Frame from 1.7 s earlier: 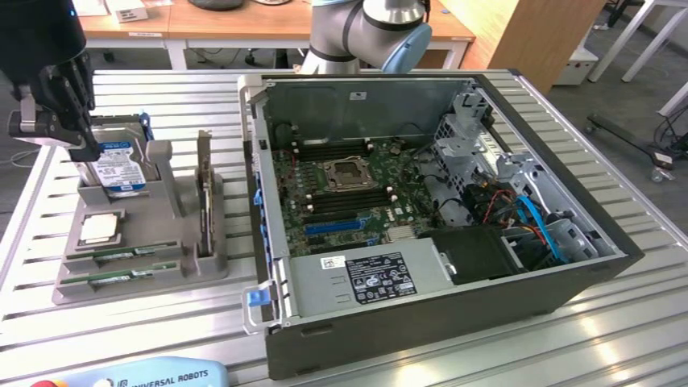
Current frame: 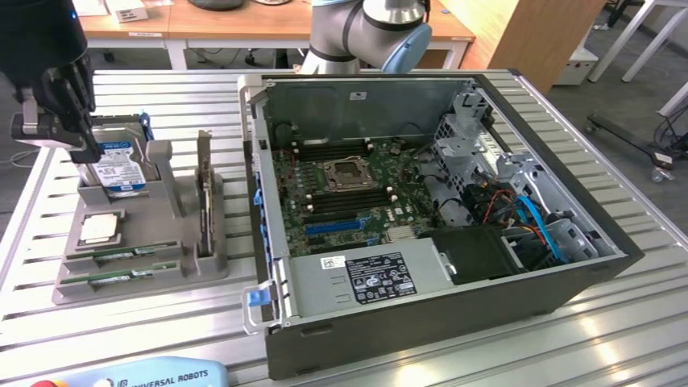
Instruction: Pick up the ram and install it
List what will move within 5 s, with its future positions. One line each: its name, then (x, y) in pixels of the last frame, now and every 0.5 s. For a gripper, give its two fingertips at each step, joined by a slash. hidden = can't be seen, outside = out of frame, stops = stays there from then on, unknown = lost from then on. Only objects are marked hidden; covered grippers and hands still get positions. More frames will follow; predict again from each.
gripper: (89, 159)/(89, 159) (89, 160)/(89, 160) (90, 161)/(90, 161) (91, 163)/(91, 163) (92, 164)/(92, 165) (93, 166)/(93, 166) (93, 167)/(93, 167) (94, 166)/(93, 168) (95, 163)/(92, 172) (95, 161)/(90, 175) (94, 165)/(90, 179)

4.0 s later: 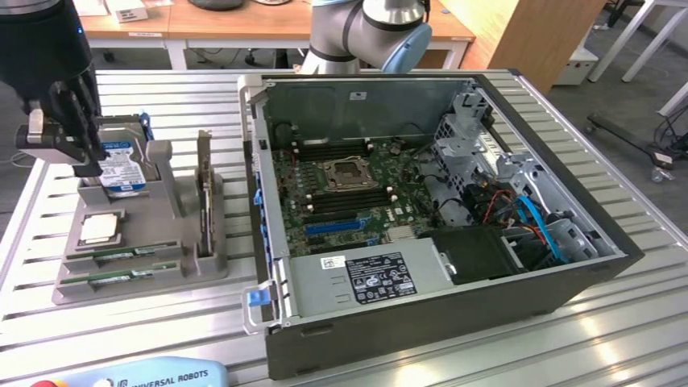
gripper: (95, 163)/(92, 172) (95, 161)/(90, 175) (94, 165)/(90, 179) (93, 169)/(88, 184) (92, 173)/(87, 188) (92, 174)/(87, 189) (93, 177)/(88, 192) (96, 182)/(91, 197) (99, 187)/(94, 202) (102, 193)/(97, 208) (103, 196)/(99, 210)

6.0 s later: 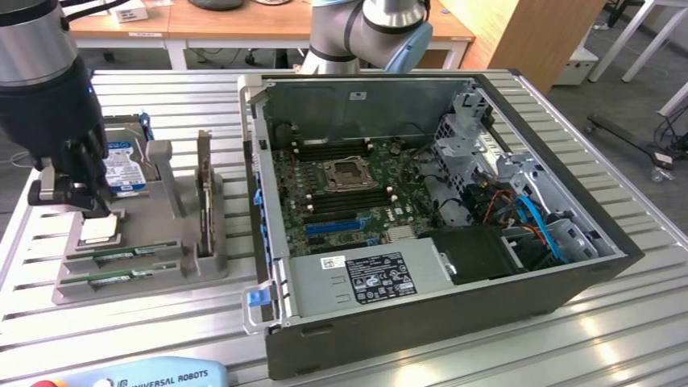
gripper: (103, 200)/(98, 215) (102, 201)/(98, 216) (104, 204)/(99, 219) (106, 208)/(102, 223) (108, 211)/(104, 226) (109, 214)/(106, 229) (109, 215)/(106, 230) (109, 218)/(105, 233) (108, 221)/(104, 236) stops

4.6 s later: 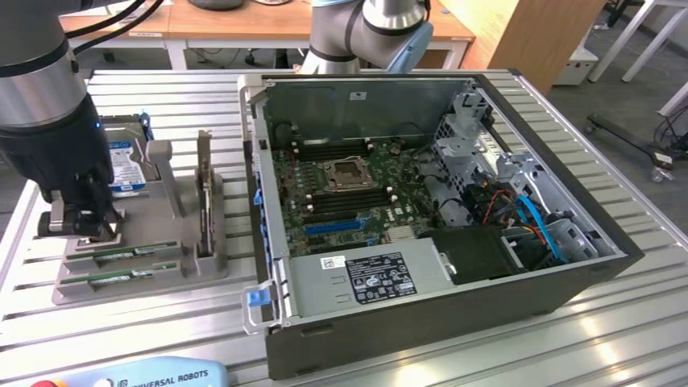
gripper: (108, 223)/(104, 238) (109, 226)/(105, 241) (112, 229)/(108, 245) (112, 230)/(108, 245) (111, 233)/(107, 248) (112, 235)/(109, 251) (114, 238)/(110, 254) (116, 241)/(112, 257) stops

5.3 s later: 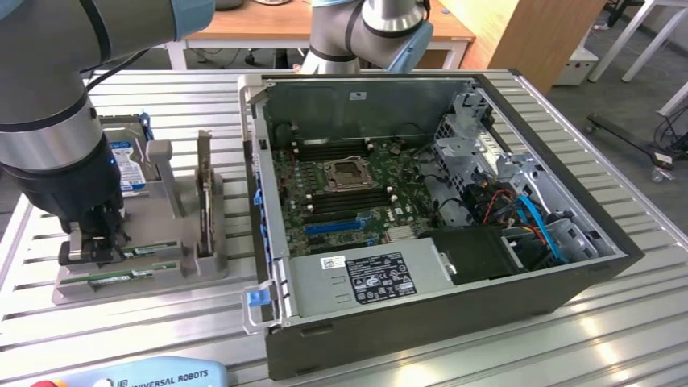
gripper: (117, 245)/(114, 260) (118, 245)/(115, 260) (118, 245)/(116, 260) (119, 245)/(116, 260) (123, 245)/(120, 260) (124, 245)/(122, 260) (125, 247)/(123, 262) (127, 249)/(124, 264) (128, 251)/(126, 266) stops

